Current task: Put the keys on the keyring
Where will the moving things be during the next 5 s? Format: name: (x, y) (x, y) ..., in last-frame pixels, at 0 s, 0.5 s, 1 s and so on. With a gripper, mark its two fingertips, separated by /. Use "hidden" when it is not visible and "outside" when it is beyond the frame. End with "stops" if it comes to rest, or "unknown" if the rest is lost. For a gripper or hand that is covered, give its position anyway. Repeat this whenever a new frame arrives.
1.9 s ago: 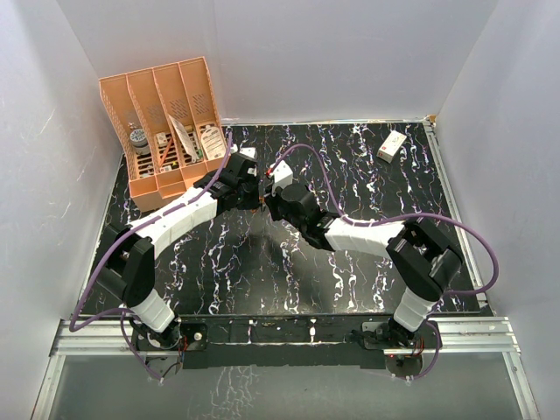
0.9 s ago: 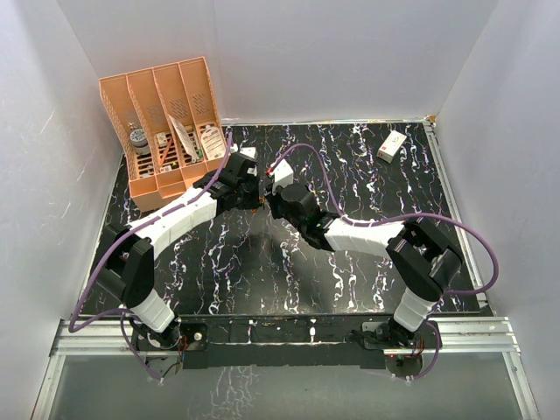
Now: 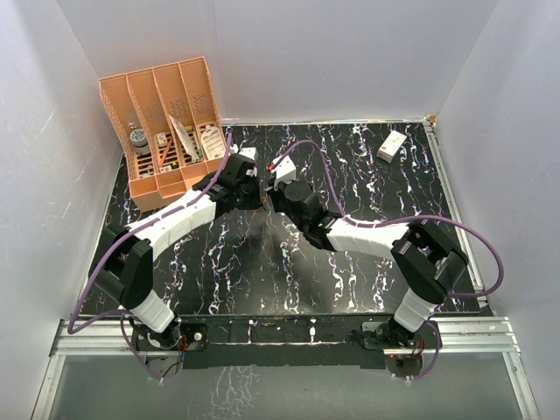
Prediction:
orange carabiner keyring: (262, 199) (262, 199) (263, 198) (267, 201) (269, 209) (267, 214) (269, 222) stops
black-headed key: (265, 206) (264, 206) (263, 205) (267, 208) (269, 215) (269, 216) (274, 216) stops
robot's left gripper: (259, 202)/(260, 202) (259, 201)/(261, 201) (261, 199)/(262, 199) (265, 203)/(267, 203) (268, 210)/(269, 210) (266, 211)/(271, 211) (259, 208)/(273, 208) (233, 201)/(263, 198) (210, 190)/(242, 183) (208, 192)/(240, 186) (207, 193)/(239, 187)
robot's right gripper: (270, 186)/(272, 185) (274, 182)/(276, 181) (300, 172)/(302, 172) (306, 174)/(308, 174) (306, 174)/(308, 174) (307, 176)/(309, 176) (306, 177)/(308, 177) (282, 196)/(296, 193) (268, 210)/(281, 207) (274, 214)/(287, 212) (274, 214)/(286, 214)

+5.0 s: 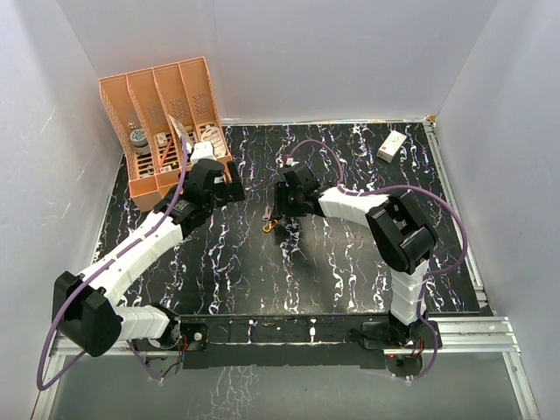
orange carabiner keyring: (270, 226) (269, 226) (269, 227) (270, 229) (287, 194) (297, 188) (296, 191) (288, 200) (269, 223) (265, 227) (274, 217)
black-headed key: (276, 216) (275, 216) (275, 216) (278, 216) (285, 184) (294, 177) (293, 178) (289, 189) (275, 211) (273, 214) (285, 210)
silver key: (266, 214) (266, 214) (266, 215) (268, 219) (288, 195) (296, 187) (296, 189) (290, 201) (274, 225) (271, 229) (281, 224)
robot's right gripper: (274, 214)/(286, 214) (271, 213)/(282, 214) (275, 212)/(279, 213) (279, 211)/(281, 211) (292, 171)/(294, 171) (298, 171)/(300, 171) (299, 171)/(300, 171) (296, 178)/(298, 178) (272, 212)/(274, 212) (276, 208)/(277, 208) (287, 198)/(296, 198)

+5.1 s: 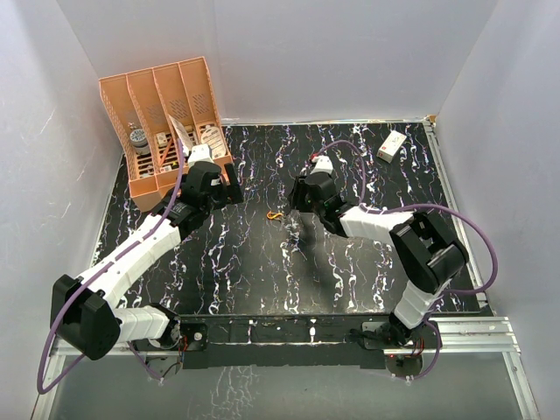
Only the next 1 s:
robot's right gripper: (289, 197)/(300, 197) (292, 184)/(321, 189) (316, 178)/(345, 190)

